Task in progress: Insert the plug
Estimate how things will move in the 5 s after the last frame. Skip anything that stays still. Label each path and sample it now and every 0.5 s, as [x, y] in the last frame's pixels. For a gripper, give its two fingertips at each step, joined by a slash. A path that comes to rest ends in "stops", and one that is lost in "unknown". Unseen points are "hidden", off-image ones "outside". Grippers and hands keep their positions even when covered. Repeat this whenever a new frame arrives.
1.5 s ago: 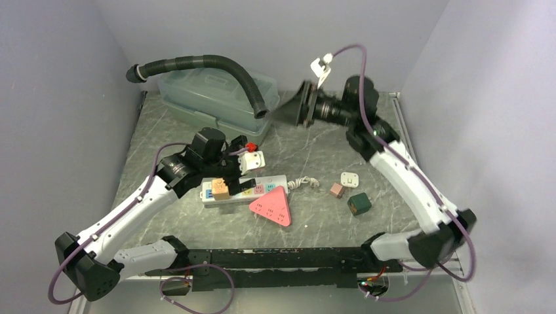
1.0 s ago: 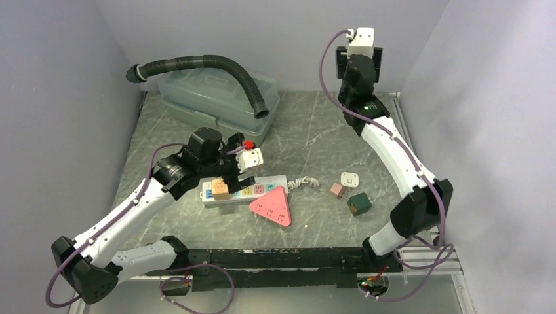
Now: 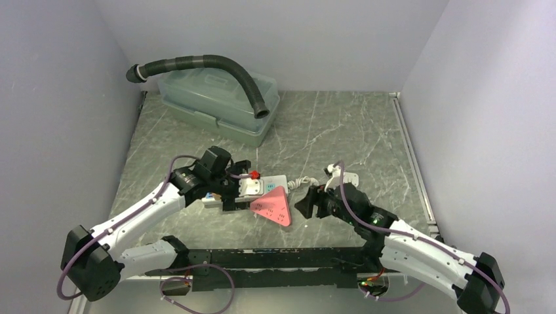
pink triangular socket adapter: [273, 206] [273, 206] [273, 206] [273, 207] [272, 208] [271, 210] [272, 209] [273, 207] [274, 205] [276, 194] [274, 188]
robot's left gripper: [246, 177]/[246, 203] [249, 185]/[245, 209] [253, 200]/[247, 220] [253, 201]/[249, 215] [260, 187]/[258, 213] [260, 180]/[260, 207] [268, 180]/[268, 196] [276, 175]/[275, 186] [274, 176]/[271, 194] [258, 156]/[260, 183] [259, 167]/[259, 186]
robot's right gripper: [296, 203]/[311, 199] [284, 212]/[300, 208] [277, 211]/[292, 206] [275, 212]/[282, 209] [280, 213]/[286, 209] [279, 207]/[283, 205] [282, 206]/[286, 204] [283, 205]/[287, 205] [285, 205]/[288, 205] [287, 197]/[291, 196] [284, 191]/[288, 187]

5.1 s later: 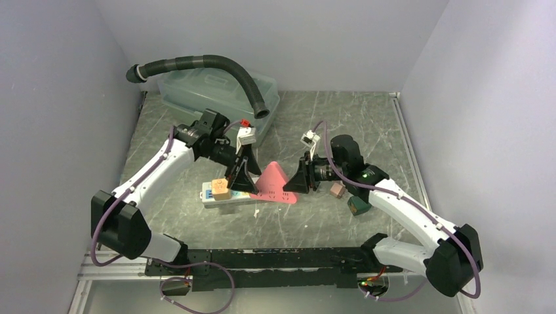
pink triangular socket adapter: [274, 186] [273, 187] [273, 185] [277, 166] [276, 145] [276, 149] [281, 150] [297, 168] [304, 174] [310, 179] [310, 179]
white power strip: [244, 190] [244, 190] [244, 190] [244, 190] [244, 190] [244, 190] [244, 190] [244, 190] [246, 190] [248, 190] [256, 187]
orange cube adapter: [221, 188] [221, 188] [221, 188] [221, 188] [221, 188] [221, 188] [221, 188] [221, 188] [223, 189] [225, 190] [237, 191]
robot's left gripper: [261, 174]/[258, 192] [263, 177]/[261, 195] [265, 183]/[265, 186] [264, 155]/[265, 157] [266, 146]/[267, 147] [265, 151]/[266, 152] [261, 153]/[265, 159] [250, 181]/[252, 204] [248, 180]/[248, 203] [249, 180]/[253, 198] [262, 172]/[276, 183]
robot's right gripper: [284, 187]/[287, 184] [282, 187]/[285, 183] [281, 185]/[283, 180] [288, 163]/[301, 154] [278, 163]/[288, 151] [274, 155]/[283, 142] [285, 144]/[287, 144] [305, 156]/[309, 158] [312, 169]/[316, 172] stops

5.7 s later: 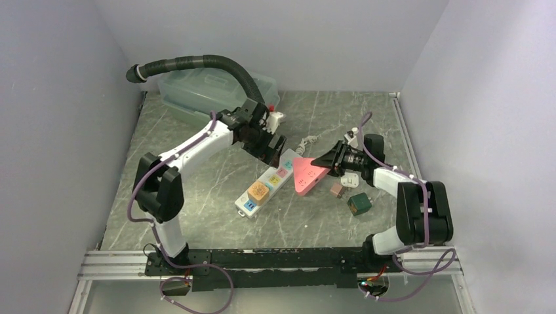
pink triangular socket adapter: [307, 174] [305, 172] [302, 169] [301, 169] [299, 169] [300, 170] [300, 171] [300, 171] [301, 172] [300, 173] [291, 170]
robot's left gripper: [260, 155]/[278, 166] [264, 151]/[279, 163] [267, 146]/[281, 158] [269, 150]/[284, 161] [271, 149]/[285, 161] [275, 153]/[289, 164] [286, 148]/[295, 158] [289, 150]/[295, 158] [294, 153]/[298, 161] [293, 154]/[297, 162] [279, 154]/[286, 163]
robot's right gripper: [312, 163]/[314, 166] [309, 159]/[309, 163] [307, 158]/[307, 163] [307, 157]/[307, 161] [303, 159]/[303, 163] [303, 160]/[303, 164] [302, 160]/[303, 164] [303, 161]/[304, 165] [303, 159]/[309, 171] [309, 162]/[321, 172] [305, 165]/[318, 174]

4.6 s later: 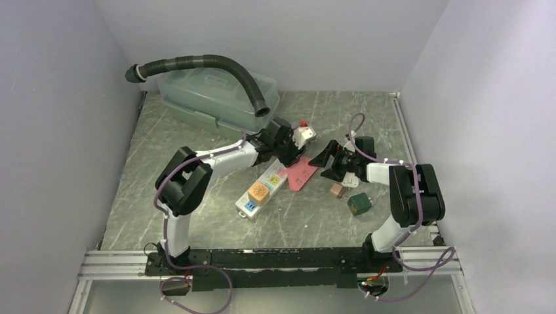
pink triangular socket adapter: [300, 173] [289, 169] [282, 167] [281, 167] [281, 170] [281, 170] [281, 170] [281, 169] stops
black corrugated hose: [208, 74] [208, 74] [207, 73] [202, 70] [197, 69] [178, 107] [160, 146] [156, 154] stops
robot's left gripper: [292, 154]/[297, 161] [278, 155]/[285, 163] [264, 152]/[274, 160] [259, 149]/[272, 157] [244, 168]/[251, 176] [238, 176]/[243, 183] [241, 170]/[246, 176] [240, 165]/[246, 171] [257, 155]/[264, 160] [263, 160]/[267, 162] [263, 162]/[267, 165]
robot's right gripper: [309, 163]/[321, 174] [305, 165]/[318, 175] [294, 164]/[311, 171] [287, 155]/[304, 158] [265, 155]/[278, 154] [266, 160]/[273, 158] [265, 159]/[271, 157] [260, 164]/[279, 157] [284, 165]/[306, 168] [285, 169]/[303, 177] [286, 166]/[301, 176]

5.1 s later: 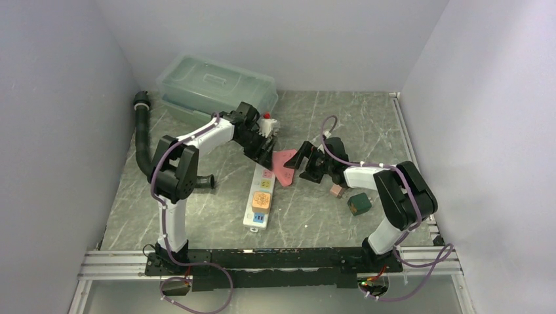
robot's left gripper: [261, 162]/[271, 168] [264, 151]/[276, 159] [266, 156]/[273, 160] [264, 160]/[269, 162] [261, 164]/[266, 167] [259, 165]/[264, 168] [256, 166]/[262, 169] [252, 156]/[263, 162] [254, 155]/[261, 159] [258, 156]/[263, 159] [259, 152]/[264, 155]
robot's right gripper: [285, 165]/[300, 175] [286, 164]/[300, 174] [289, 167]/[303, 177] [285, 162]/[298, 173] [286, 154]/[298, 163] [279, 157]/[286, 160] [282, 159]/[285, 161] [287, 163]/[290, 166] [289, 162]/[291, 166] [293, 162]/[295, 166] [295, 162]/[297, 166]

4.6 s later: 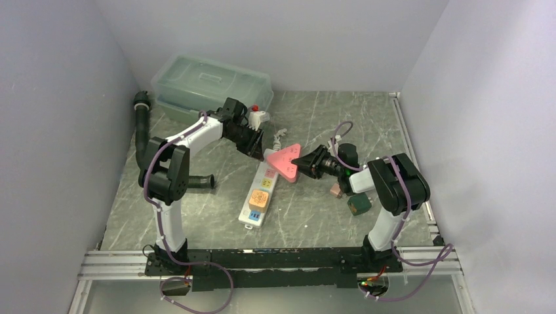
robot's left gripper: [259, 157]/[263, 159] [258, 150]/[265, 154] [257, 151]/[268, 156] [271, 152]/[274, 154] [273, 154]/[274, 155] [270, 156]/[272, 157] [272, 156]/[273, 157] [278, 158]/[279, 159] [280, 159]/[280, 160] [285, 153]/[285, 154] [284, 154]/[284, 155]

